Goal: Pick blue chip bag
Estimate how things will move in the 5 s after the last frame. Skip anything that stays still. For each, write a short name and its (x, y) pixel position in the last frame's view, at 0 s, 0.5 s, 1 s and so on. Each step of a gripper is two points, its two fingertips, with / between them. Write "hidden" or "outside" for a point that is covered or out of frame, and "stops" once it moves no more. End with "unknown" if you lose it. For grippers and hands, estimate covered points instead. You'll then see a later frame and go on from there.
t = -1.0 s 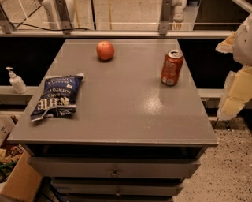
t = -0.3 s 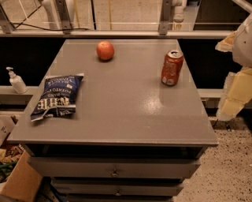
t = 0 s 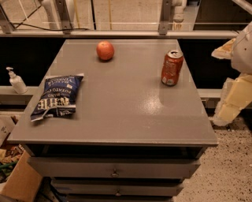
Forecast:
robot gripper: (215, 123)/(212, 54) (188, 131)/(184, 68) (158, 140)/(154, 78) (155, 138)/(150, 77) (143, 135)/(144, 76) (123, 129)/(131, 73) (97, 120)/(114, 67) (79, 115)/(102, 64) (78, 118)/(102, 65) (72, 124)/(96, 70) (65, 124)/(89, 73)

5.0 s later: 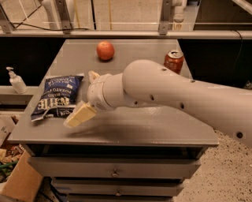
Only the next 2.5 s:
blue chip bag: (58, 97) (58, 97) (57, 94) (55, 90) (55, 87) (55, 83)
robot gripper: (65, 124)/(89, 73) (59, 122)/(85, 73) (57, 114)/(77, 79) (57, 103)/(70, 84) (58, 94)/(67, 82) (60, 86)/(65, 80)

